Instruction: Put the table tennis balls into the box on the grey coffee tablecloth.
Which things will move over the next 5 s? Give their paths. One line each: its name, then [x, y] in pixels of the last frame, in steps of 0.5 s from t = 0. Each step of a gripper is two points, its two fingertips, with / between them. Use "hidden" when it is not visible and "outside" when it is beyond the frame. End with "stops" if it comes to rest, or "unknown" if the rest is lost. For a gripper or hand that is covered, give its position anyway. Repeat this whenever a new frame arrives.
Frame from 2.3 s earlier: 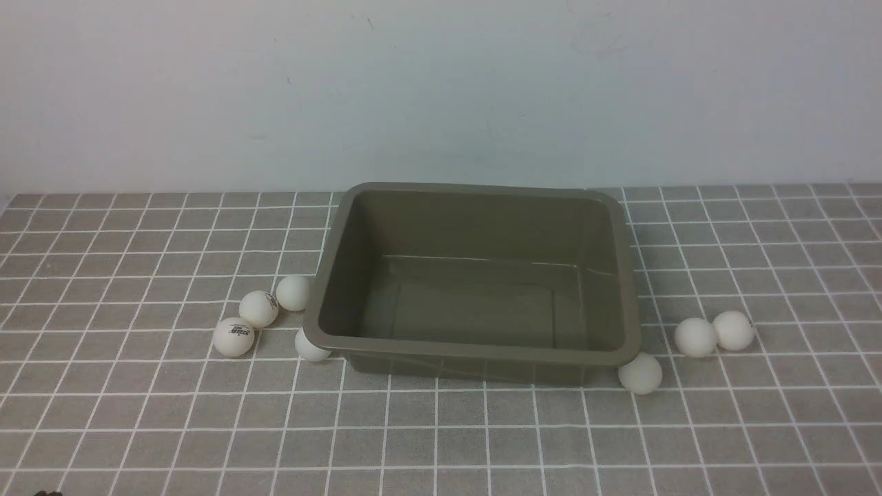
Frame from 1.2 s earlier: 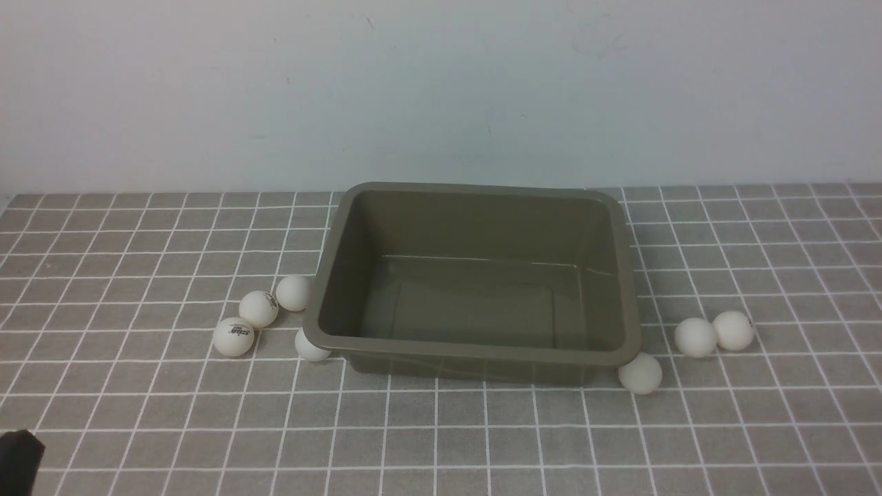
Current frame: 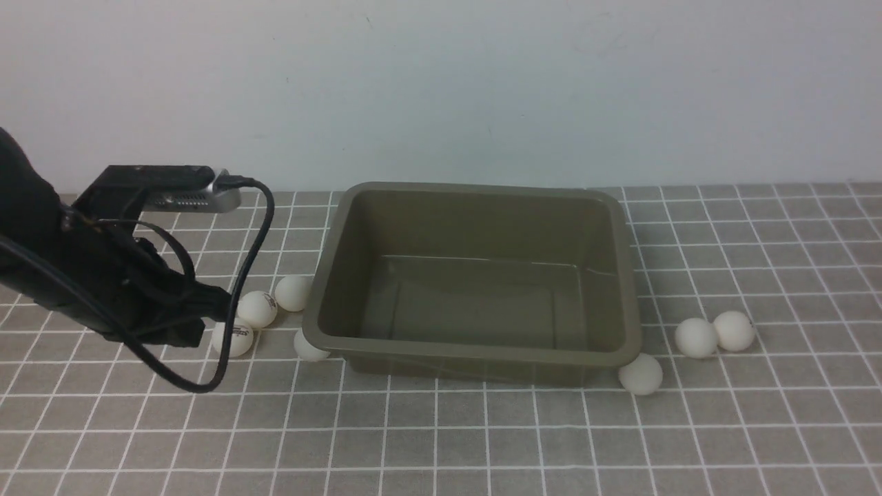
white table tennis ball: [233, 338] [233, 338] hidden hidden hidden [425, 337] [510, 346] [563, 356] [575, 360] stops
white table tennis ball: [258, 309] [258, 309] [258, 309] [258, 309] [258, 309] [258, 309] [258, 309] [254, 309] [254, 265] [308, 255] [384, 306]
white table tennis ball: [639, 373] [639, 373] [639, 373] [639, 373] [639, 373] [637, 376] [626, 392] [609, 416] [600, 429] [599, 430] hidden
white table tennis ball: [695, 338] [695, 338] [695, 338] [695, 338] [695, 338] [695, 338] hidden [633, 349] [635, 355] [638, 361] hidden
white table tennis ball: [733, 331] [733, 331] [733, 331] [733, 331] [733, 331] [723, 321] [670, 271] [583, 279] [518, 286] [487, 279] [467, 295]
robot's left gripper: [194, 336]/[194, 336] [202, 303]/[240, 308] [214, 336]/[263, 342] [201, 320]/[235, 324] [333, 273]/[366, 280] [274, 189]/[306, 196] [155, 259]/[156, 259] [228, 289]/[275, 297] [233, 315]/[263, 321] [334, 235]/[363, 241] [342, 217]/[380, 229]
robot's right gripper: outside outside outside outside [731, 295]/[781, 305] [720, 329]/[764, 339] [723, 262]/[758, 269] [565, 244]/[616, 241] [774, 278]/[778, 277] [594, 411]/[640, 399] [590, 427]/[624, 418]

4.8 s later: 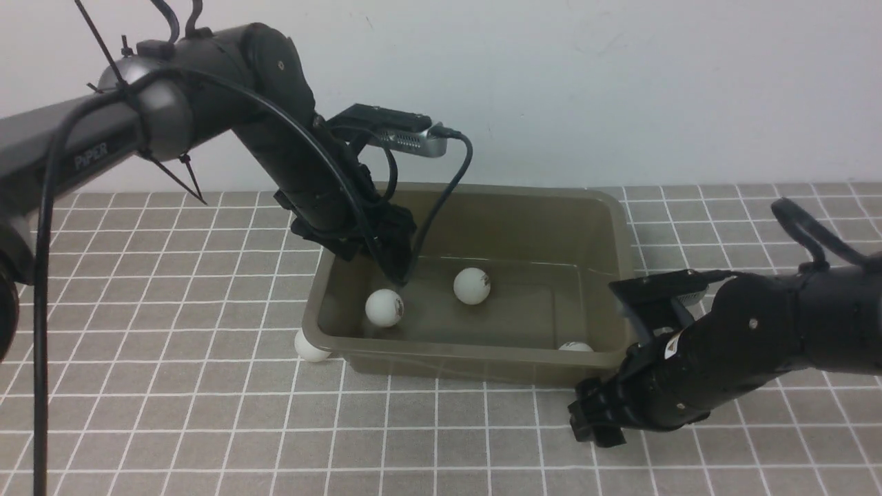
olive plastic box: [473, 281] [473, 281] [480, 281] [494, 281] [501, 282] [504, 282] [503, 281] [502, 278] [508, 278] [520, 278] [525, 277]
white table tennis ball: [575, 360] [575, 360] [576, 358] [567, 354] [550, 352] [533, 350] [526, 345] [534, 340] [532, 344] [520, 348] [521, 345]
white table tennis ball: [384, 307] [384, 303] [385, 302] [395, 310] [403, 319] [407, 320] [407, 316] [407, 316] [410, 314] [419, 311] [427, 307]
white table tennis ball: hidden hidden hidden hidden hidden [353, 273] [353, 273] [353, 273] [353, 274] [348, 244] [335, 165]
white table tennis ball: [313, 343] [313, 343] [313, 343] hidden hidden hidden [493, 294] [570, 281] [588, 283] [594, 275] [573, 258]
white table tennis ball: hidden hidden [548, 276] [515, 293] [502, 274] [499, 265] [518, 262] [540, 254] [543, 255] [536, 259] [534, 261]
white table tennis ball: hidden hidden [644, 386] [644, 386] [644, 386] [643, 386] [641, 386] hidden [615, 265] [591, 296] [604, 280]
white table tennis ball: [471, 285] [461, 309] [456, 331] [468, 332] [480, 324] [489, 322] [488, 327] [485, 327] [487, 326] [484, 317] [472, 296]
robot's left gripper: [360, 256]/[404, 271] [217, 184]/[218, 184] [267, 322]/[286, 324] [289, 326]/[331, 337] [268, 323]/[296, 332] [377, 239]/[406, 248] [337, 176]/[384, 185] [228, 177]/[228, 177] [299, 255]/[315, 257] [329, 268]/[369, 275] [302, 201]/[330, 206]
robot's right gripper: [580, 428]/[633, 415] [610, 403]/[648, 392] [530, 256]/[582, 244] [630, 212]/[683, 205] [771, 266]/[803, 264] [695, 391]/[730, 391] [622, 404]/[675, 393] [621, 404]/[654, 396] [588, 220]/[622, 216] [558, 234]/[610, 231] [647, 221]/[680, 214]

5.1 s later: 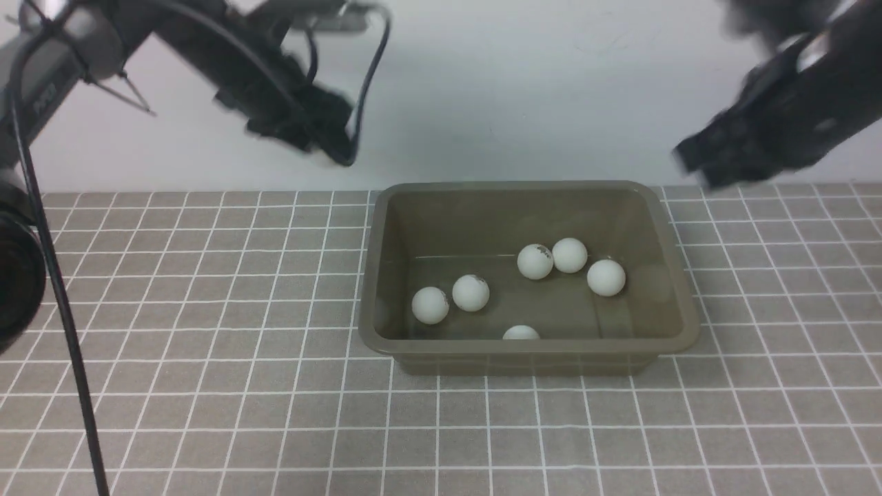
white table tennis ball: [332, 149] [464, 270] [512, 284] [556, 303] [584, 313] [570, 305] [550, 294] [537, 291] [531, 294] stops
white table tennis ball: [606, 277] [607, 283] [604, 295] stops
white table tennis ball: [470, 292] [480, 303] [487, 315] stops
robot's left gripper: [326, 150]/[354, 155] [441, 203]/[489, 221] [393, 40]/[394, 40] [199, 47]/[199, 47] [136, 243]/[136, 243] [122, 258]/[122, 258] [31, 446]/[31, 446] outside stops
robot's right gripper: [713, 175]/[725, 172] outside outside outside outside outside outside outside outside outside outside

